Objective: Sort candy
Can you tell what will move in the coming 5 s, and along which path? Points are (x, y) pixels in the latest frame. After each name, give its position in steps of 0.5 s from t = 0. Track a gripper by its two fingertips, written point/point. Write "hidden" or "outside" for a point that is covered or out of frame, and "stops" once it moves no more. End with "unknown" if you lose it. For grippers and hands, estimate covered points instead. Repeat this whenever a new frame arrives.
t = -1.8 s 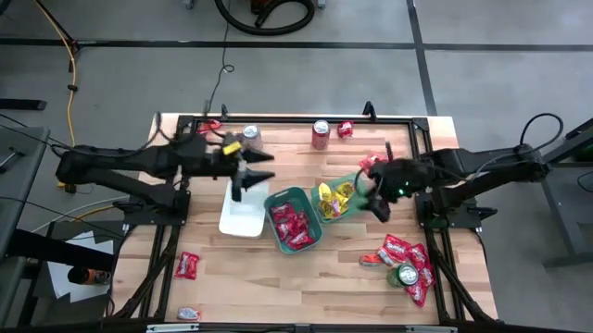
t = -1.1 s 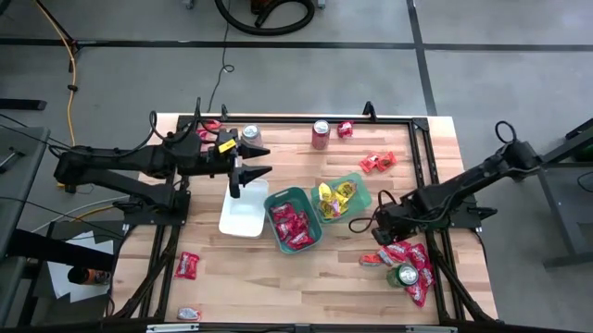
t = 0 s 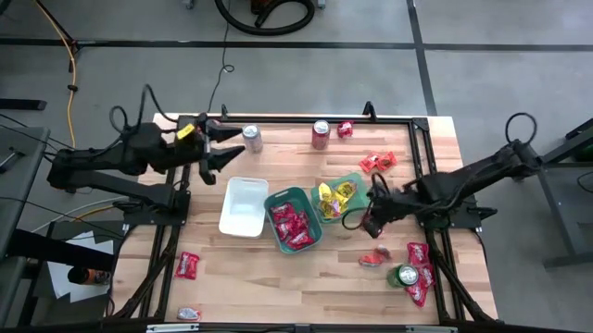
red candy packet: (376, 231) (317, 197) (299, 201) (297, 208) (296, 213) stops
red candy packet: (187, 265) (187, 265) (187, 265) (187, 265) (187, 265) (187, 265) (187, 265) (201, 254) (225, 235) (249, 217) (273, 204)
robot's left gripper: (243, 131)/(245, 147) (257, 139)/(260, 154) (258, 135)/(259, 150) (257, 135)/(258, 150) (261, 170)/(260, 184) (202, 251)/(203, 265) (191, 250)/(190, 265) (191, 252)/(190, 266) (208, 258)/(208, 259) (254, 199)/(254, 200) (278, 177)/(278, 177)
robot's right gripper: (366, 218)/(366, 217) (315, 200)/(315, 200) (300, 197)/(300, 197) (295, 212)/(297, 203) (292, 206)/(294, 187) (296, 187)/(300, 169) (297, 186)/(302, 168) (300, 187)/(305, 170) (303, 191)/(306, 173) (315, 181)/(318, 163) (314, 180)/(317, 161)

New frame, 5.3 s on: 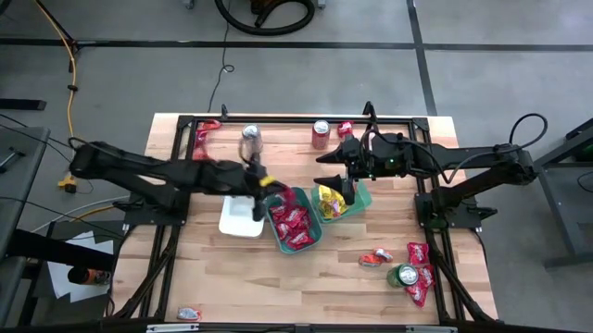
red candy packet: (287, 196) (294, 206) stops
red candy packet: (345, 130) (345, 130) (345, 130) (345, 130) (345, 130) (344, 129) (342, 128) (340, 127) (324, 153) (308, 178) (294, 200)
robot's left gripper: (286, 188)/(286, 188) (290, 204)/(292, 210) (275, 163)/(278, 176) (245, 125)/(251, 137) (244, 113)/(252, 122) (240, 109)/(249, 119) (224, 106)/(233, 118) (241, 122)/(246, 133) (250, 135)/(254, 143) (259, 148)/(261, 159) (258, 149)/(260, 162)
robot's right gripper: (315, 181)/(317, 162) (316, 182)/(318, 163) (315, 169)/(321, 154) (335, 122)/(351, 119) (342, 129)/(357, 128) (343, 130)/(353, 131) (343, 116)/(343, 116) (342, 130)/(342, 130) (315, 182)/(316, 181) (309, 186)/(309, 185) (294, 206)/(295, 202)

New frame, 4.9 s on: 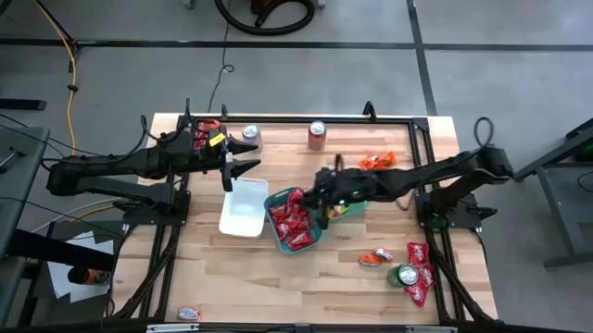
red candy packet: (200, 137) hidden hidden (200, 137) (200, 137) (201, 136) (202, 135) (219, 113) (251, 138) (273, 176) (280, 198)
robot's left gripper: (258, 148)/(260, 160) (257, 152)/(260, 164) (224, 123)/(235, 131) (199, 127)/(211, 131) (200, 133)/(211, 135) (198, 134)/(206, 137) (208, 140)/(208, 140) (217, 109)/(217, 109) (249, 135)/(249, 135) (269, 179)/(269, 179) (269, 192)/(269, 192)
robot's right gripper: (296, 202)/(296, 200) (293, 213)/(296, 199) (290, 196)/(294, 180) (291, 191)/(296, 177) (292, 194)/(297, 180) (292, 197)/(298, 183) (295, 202)/(300, 188) (291, 190)/(296, 175) (307, 163)/(313, 147) (319, 178)/(323, 162) (318, 187)/(322, 170)

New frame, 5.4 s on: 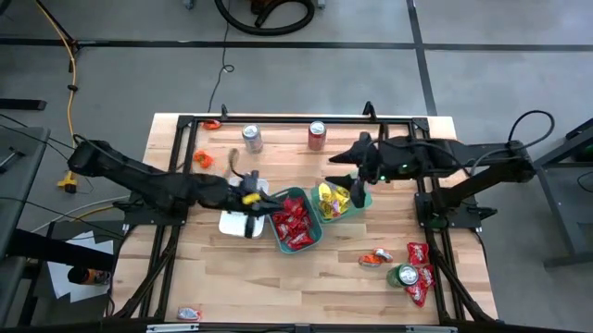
small orange candy packet: (383, 254) (383, 254) (383, 254) (383, 254) (383, 254) (383, 254) (384, 254) (377, 250) (332, 226) (275, 202) (240, 208)
robot's left gripper: (285, 207)/(285, 207) (286, 216)/(287, 222) (280, 191)/(281, 202) (272, 177)/(273, 189) (272, 175)/(274, 186) (272, 175)/(274, 186) (272, 175)/(274, 186) (269, 171)/(271, 183) (245, 147)/(246, 159) (245, 147)/(247, 158) (244, 143)/(246, 154)
robot's right gripper: (326, 178)/(330, 161) (331, 176)/(334, 159) (331, 177)/(335, 160) (337, 197)/(341, 183) (376, 248)/(380, 232) (373, 259)/(382, 248) (375, 254)/(383, 246) (379, 248)/(379, 248) (324, 199)/(324, 199) (274, 205)/(274, 205) (238, 210)/(238, 210)

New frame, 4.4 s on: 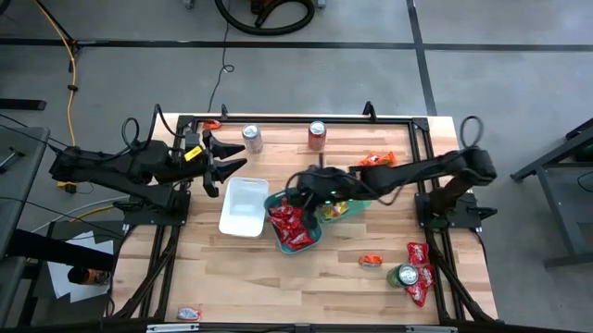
small orange candy packet: (284, 201) (239, 207) (244, 209) (246, 221) (247, 226) stops
orange candy packet: hidden hidden hidden hidden hidden hidden (203, 159) (203, 159) (203, 159) (204, 159) (220, 158)
robot's left gripper: (245, 148)/(247, 159) (244, 144)/(246, 155) (243, 143)/(246, 154) (243, 143)/(246, 154) (244, 144)/(247, 155) (244, 144)/(247, 156) (221, 117)/(231, 123) (202, 146)/(211, 152) (203, 158)/(211, 164) (205, 159)/(211, 165) (225, 149)/(225, 149)
robot's right gripper: (287, 202)/(287, 202) (240, 208)/(240, 208) (242, 209)/(243, 208) (243, 210)/(244, 199) (293, 188)/(295, 172) (332, 193)/(338, 180) (333, 190)/(339, 179) (333, 187)/(339, 177) stops

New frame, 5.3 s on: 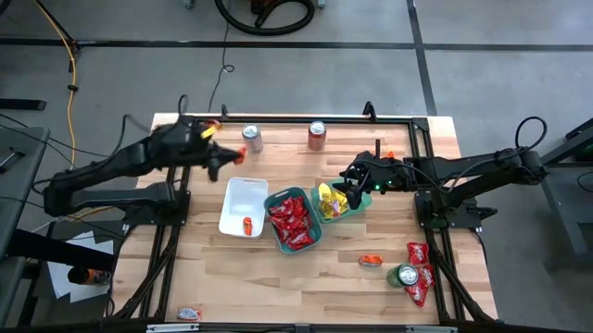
orange candy packet: (239, 155) (241, 179) (244, 207) (251, 209) stops
orange and silver candy packet: (189, 314) (189, 314) (189, 314) (189, 314) (189, 314) (189, 314) hidden hidden hidden (215, 303) (218, 298)
robot's left gripper: (240, 155)/(240, 155) (240, 179)/(240, 179) (243, 209)/(243, 209) (239, 205)/(243, 215) (213, 251)/(212, 266) (207, 302)/(204, 318) (193, 305)/(190, 321) (197, 308)/(194, 322) (195, 314)/(195, 314) (236, 243)/(236, 244) (230, 253)/(230, 253)

